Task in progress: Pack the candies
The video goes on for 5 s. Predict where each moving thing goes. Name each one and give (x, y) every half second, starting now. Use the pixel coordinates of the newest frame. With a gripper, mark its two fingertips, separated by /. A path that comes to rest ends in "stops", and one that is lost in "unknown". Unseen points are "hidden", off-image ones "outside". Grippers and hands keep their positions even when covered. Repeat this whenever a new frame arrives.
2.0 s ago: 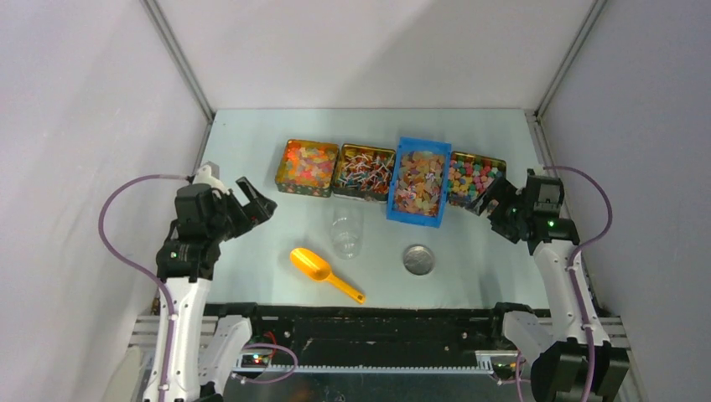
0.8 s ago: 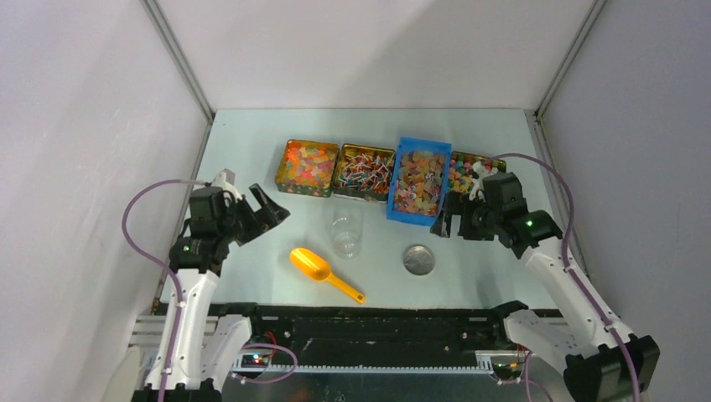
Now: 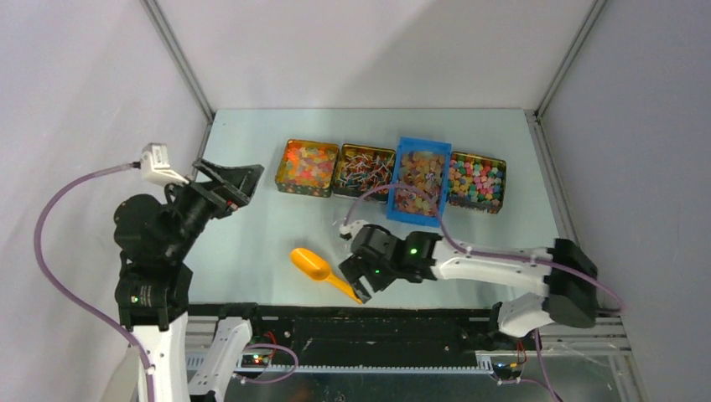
orange plastic scoop: (324, 273) (324, 273) (323, 280) (327, 259) (345, 213) (376, 184) (383, 186) (376, 210) (368, 230) (365, 234) (361, 231)
robot's left gripper: (238, 176)/(260, 164) (231, 159)/(251, 150) (232, 160)/(251, 150) (227, 181)/(251, 166) (226, 164)/(253, 156) (238, 156)/(265, 148) (273, 171)/(290, 158) (333, 195)/(346, 186) (357, 211)/(361, 208) (348, 217)/(351, 215) (337, 215)/(339, 214)
robot's right gripper: (356, 294)/(379, 275) (330, 299)/(346, 283) (332, 293)/(337, 288) (328, 283)/(333, 277) (362, 220)/(369, 215) (383, 199)/(390, 194) (384, 212)/(390, 207) (376, 235)/(382, 232) (369, 255)/(376, 251) (364, 255)/(380, 248) (382, 249)/(411, 233)

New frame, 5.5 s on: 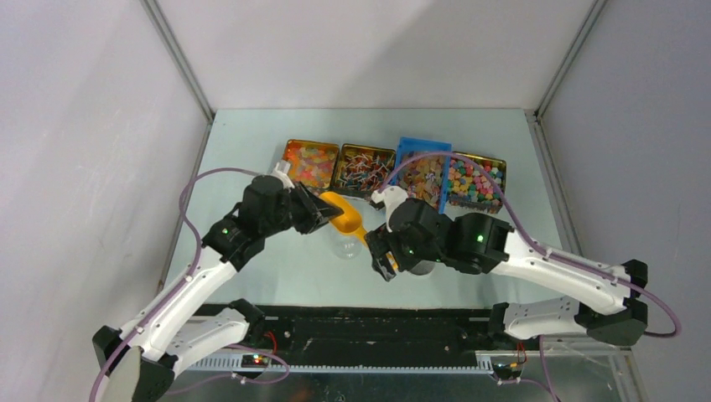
orange plastic scoop: (357, 229) (365, 220) (379, 210) (415, 206) (455, 209) (480, 206) (471, 190) (465, 183) stops
robot's left gripper: (339, 213)/(341, 211) (340, 210)/(342, 208) (326, 217)/(344, 201) (305, 215)/(329, 204) stops
robot's right gripper: (374, 265)/(397, 247) (374, 257)/(380, 251) (382, 247)/(388, 243) (437, 233)/(445, 232) (469, 241)/(477, 242) (478, 228)/(486, 230) (477, 201)/(484, 201) (469, 207)/(476, 206) (467, 205)/(474, 204) (464, 207)/(471, 207) (463, 211)/(469, 210)

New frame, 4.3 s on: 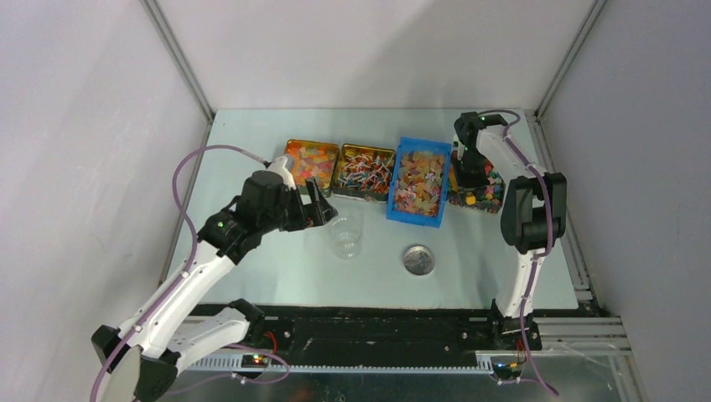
orange plastic scoop: (462, 182) (461, 184) (460, 185) (460, 189) (460, 186) (464, 185) (469, 184) (473, 184) (450, 184) (418, 189) (413, 199)
robot's left gripper: (308, 217)/(335, 211) (308, 217)/(335, 211) (306, 216)/(334, 211) (302, 211)/(330, 206) (301, 210)/(329, 205) (298, 209)/(327, 204) (299, 207)/(327, 202) (300, 207)/(329, 203) (324, 201)/(350, 197) (373, 187)/(395, 179) (371, 190)/(390, 183)
robot's right gripper: (465, 205)/(472, 204) (463, 211)/(470, 211) (460, 213)/(467, 212) (460, 215)/(466, 215) (461, 211)/(468, 211) (464, 212)/(471, 212) (480, 212)/(487, 212) (476, 215)/(483, 217) (459, 209)/(466, 209) (429, 232)/(436, 229) (426, 238)/(433, 234)

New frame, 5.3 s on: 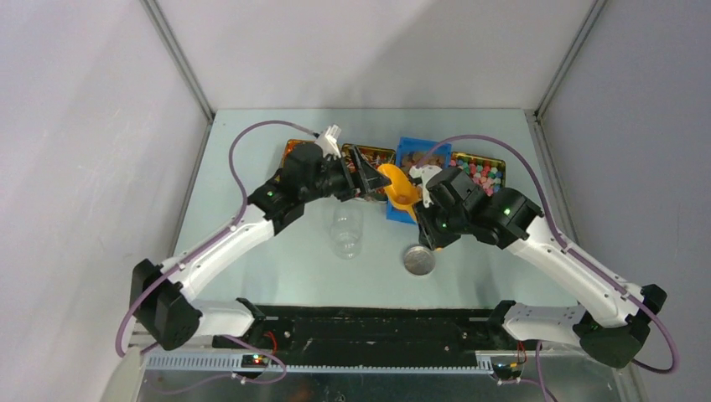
orange plastic scoop: (410, 204) (412, 216) (417, 214) (451, 199) (483, 188) (491, 186) (484, 183) (480, 184) (478, 186) stops
robot's left gripper: (373, 188)/(390, 181) (378, 198)/(382, 196) (366, 206)/(384, 199) (336, 178)/(360, 176) (333, 182)/(358, 181) (333, 188)/(358, 187) stops
robot's right gripper: (422, 240)/(428, 236) (424, 237)/(431, 233) (426, 235)/(433, 231) (458, 220)/(465, 219) (492, 199)/(500, 200) (490, 203)/(497, 205) (485, 202)/(492, 202) (478, 207)/(485, 207) (475, 210)/(482, 210) stops

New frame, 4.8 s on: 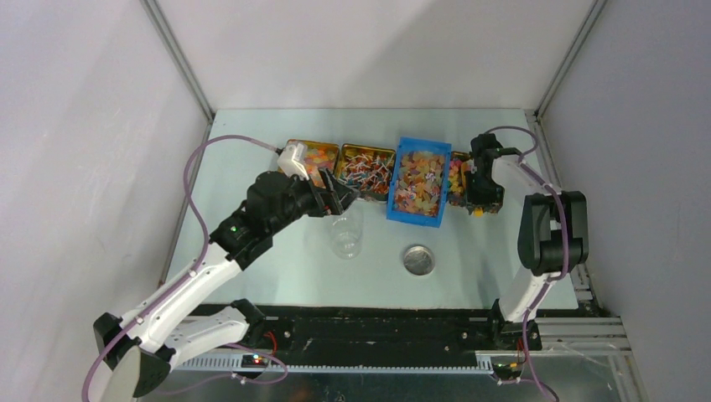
orange plastic scoop: (474, 187) (474, 185) (461, 179) (444, 192) (414, 213) (388, 229) (373, 235) (377, 234) (376, 236) stops
small pink candy: hidden hidden (452, 157) (440, 181) (410, 210) (389, 228) hidden hidden hidden hidden hidden
robot's left gripper: (333, 192)/(358, 191) (331, 193)/(356, 192) (321, 193)/(347, 191) (306, 201)/(332, 197) (293, 209)/(321, 206) (279, 218)/(310, 219) (278, 227)/(308, 230) (279, 228)/(310, 231) (281, 230)/(312, 232) (287, 232)/(317, 235) (303, 227)/(330, 227)
robot's right gripper: (472, 212)/(478, 212) (473, 206)/(480, 206) (462, 208)/(470, 208) (455, 227)/(463, 225) (439, 252)/(445, 248) (420, 260)/(425, 253) (407, 253)/(410, 246) stops

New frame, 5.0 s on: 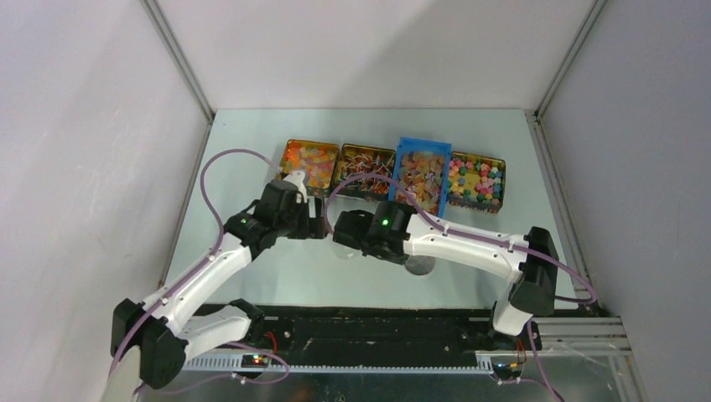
orange plastic scoop: (371, 239) (371, 239) (371, 240) (371, 242) (373, 239) (378, 233) (375, 235) (372, 237) (369, 240) (370, 227) (381, 210)
robot's left gripper: (303, 227)/(330, 228) (318, 223)/(341, 223) (320, 223)/(342, 223) (319, 223)/(341, 224) (319, 223)/(340, 223) (317, 214)/(340, 215) (291, 198)/(320, 198) (282, 210)/(311, 211) (275, 216)/(305, 216) (276, 216)/(306, 216) (313, 203)/(336, 202)
robot's right gripper: (406, 250)/(409, 242) (405, 254)/(407, 246) (402, 254)/(405, 247) (397, 252)/(400, 245) (398, 252)/(402, 245) (401, 250)/(405, 243) (399, 251)/(403, 244) (395, 250)/(399, 243) (392, 255)/(396, 248) (384, 242)/(389, 235) (402, 238)/(408, 233)

